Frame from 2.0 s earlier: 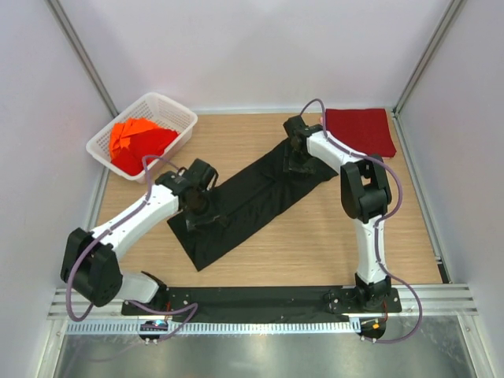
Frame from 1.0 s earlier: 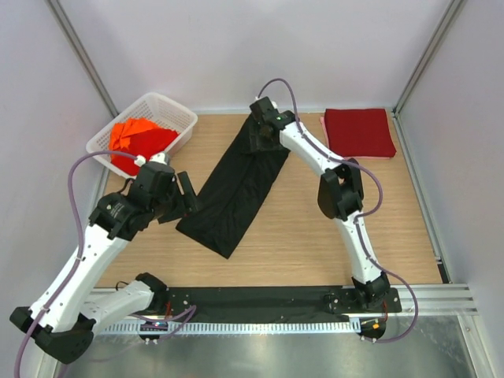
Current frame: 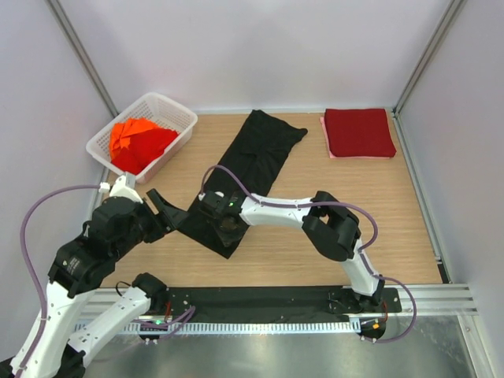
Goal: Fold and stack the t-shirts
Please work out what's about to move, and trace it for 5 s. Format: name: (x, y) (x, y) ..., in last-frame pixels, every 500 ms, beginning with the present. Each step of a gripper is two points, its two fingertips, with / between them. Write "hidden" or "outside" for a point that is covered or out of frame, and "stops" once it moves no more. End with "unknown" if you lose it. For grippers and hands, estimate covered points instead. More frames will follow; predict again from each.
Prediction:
black t-shirt: (240, 183) (253, 193) (263, 198) stops
robot's left gripper: (171, 220)/(187, 211) (180, 232)/(197, 223) (206, 251)/(223, 242) (217, 262)/(232, 254) (224, 268)/(236, 261) (226, 270)/(234, 266) (227, 270)/(230, 269) (226, 269)/(234, 265) (229, 266)/(235, 263) (233, 264)/(233, 264) (231, 267)/(231, 267)
robot's right gripper: (228, 245)/(232, 242) (261, 256)/(267, 253) (288, 251)/(300, 247) (297, 238)/(310, 239) (293, 246)/(306, 247) (293, 267)/(308, 271) (288, 268)/(300, 273) (287, 268)/(297, 272) (284, 268)/(295, 272) (291, 271)/(291, 272) (297, 269)/(297, 269)

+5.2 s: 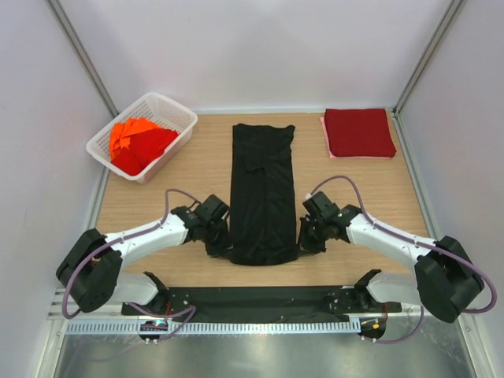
black t-shirt: (263, 195) (263, 181) (263, 174) (263, 171) stops
robot's left gripper: (233, 257)/(234, 257) (235, 221)/(236, 221) (238, 191)/(238, 191) (238, 186)/(238, 186) (237, 178)/(237, 178) (237, 173)/(237, 173) (239, 172)/(239, 172) (228, 164)/(236, 159) (211, 192)/(219, 187) (207, 224)/(214, 220) (206, 226)/(213, 222)
robot's right gripper: (295, 255)/(295, 255) (292, 223)/(292, 223) (288, 189)/(288, 189) (286, 180)/(286, 180) (284, 174)/(284, 174) (286, 172)/(286, 172) (287, 173)/(287, 173) (286, 157)/(297, 160) (271, 183)/(284, 183) (267, 179)/(279, 179) (261, 158)/(273, 158)

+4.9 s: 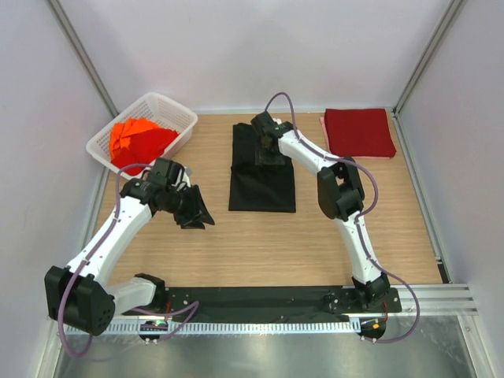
robot's left gripper: (206, 226)/(213, 222) (207, 225)/(214, 221) (210, 218)/(218, 214) (209, 224)/(216, 220) (208, 226)/(217, 220) (236, 177)/(237, 176) (251, 164)/(251, 164) (248, 162)/(248, 162) (241, 165)/(245, 162) (230, 166)/(240, 159) (222, 199)/(234, 192)
robot's right gripper: (263, 166)/(275, 166) (263, 153)/(275, 154) (245, 165)/(252, 165) (241, 164)/(248, 164) (243, 150)/(250, 150) (270, 145)/(274, 146) (278, 155)/(278, 155) (284, 165)/(285, 165) (289, 165)/(289, 165) (295, 164)/(304, 168) (295, 206)/(307, 212)

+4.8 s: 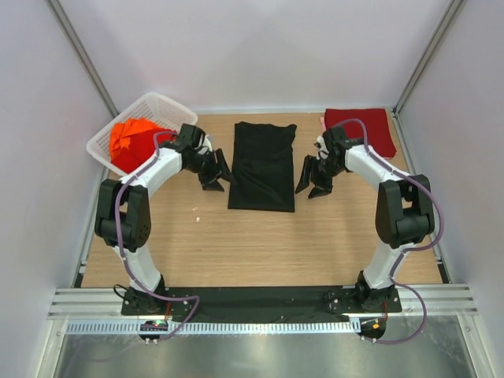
black t-shirt: (263, 167) (263, 167) (263, 167) (263, 172) (261, 200) (261, 211) (261, 211) (261, 211) (261, 211) (264, 207) (266, 206)
robot's left gripper: (225, 189)/(236, 183) (221, 209)/(233, 202) (227, 210)/(233, 206) (232, 209)/(232, 209) (222, 259)/(232, 254) (219, 226)/(228, 222) (222, 210)/(226, 206) (230, 207)/(232, 206) (233, 210)/(234, 209) (230, 210)/(231, 209) (230, 200)/(232, 198)
robot's right gripper: (297, 193)/(309, 197) (292, 208)/(302, 214) (290, 207)/(300, 212) (294, 211)/(294, 211) (303, 245)/(305, 246) (296, 201)/(306, 204) (285, 196)/(294, 198) (280, 200)/(285, 201) (270, 201)/(270, 201) (277, 196)/(277, 196) (277, 193)/(281, 193)

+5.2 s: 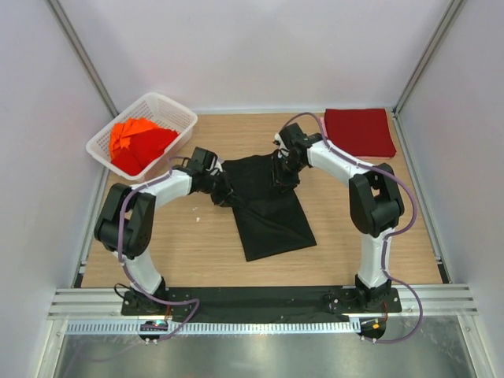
black t-shirt: (266, 206) (266, 205) (268, 202) (270, 201) (270, 200) (270, 199) (259, 200) (259, 200) (258, 200) stops
robot's left gripper: (242, 205)/(244, 203) (242, 210)/(243, 209) (241, 213)/(242, 212) (240, 199)/(244, 196) (253, 201)/(256, 199) (255, 202)/(258, 200) (240, 195)/(254, 190) (223, 248)/(235, 241) (226, 255)/(237, 245) (222, 252)/(232, 241) (228, 256)/(234, 247)
robot's right gripper: (271, 193)/(278, 193) (278, 196)/(285, 196) (283, 190)/(290, 190) (283, 188)/(290, 188) (290, 186)/(299, 187) (303, 213)/(312, 215) (301, 229)/(311, 233) (299, 232)/(309, 236) (295, 234)/(301, 238) (293, 240)/(298, 244) (298, 237)/(305, 240)

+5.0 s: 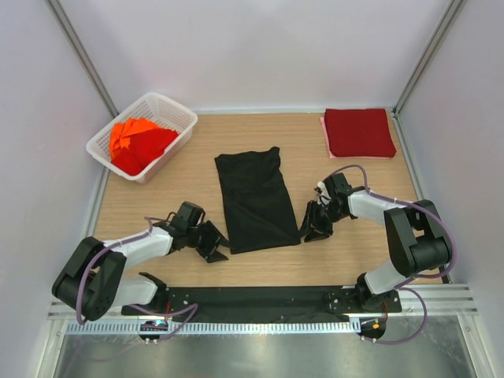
black t-shirt: (255, 201) (255, 201) (255, 201) (255, 201) (255, 203) (254, 212) (252, 211) (250, 202) (250, 197) (250, 194) (250, 189)
robot's left gripper: (227, 257)/(234, 247) (231, 254)/(235, 247) (232, 252)/(236, 246) (233, 250)/(235, 248) (231, 249)/(231, 249) (224, 257)/(224, 257) (219, 239)/(219, 239) (215, 197)/(215, 197) (221, 178)/(221, 178) (221, 172)/(221, 172) (220, 166)/(222, 164)
robot's right gripper: (298, 237)/(305, 240) (297, 237)/(304, 241) (295, 238)/(302, 242) (294, 238)/(302, 242) (295, 242)/(295, 242) (293, 254)/(293, 254) (289, 232)/(289, 232) (279, 198)/(279, 198) (280, 183)/(280, 183) (279, 176)/(279, 176) (275, 164)/(276, 165)

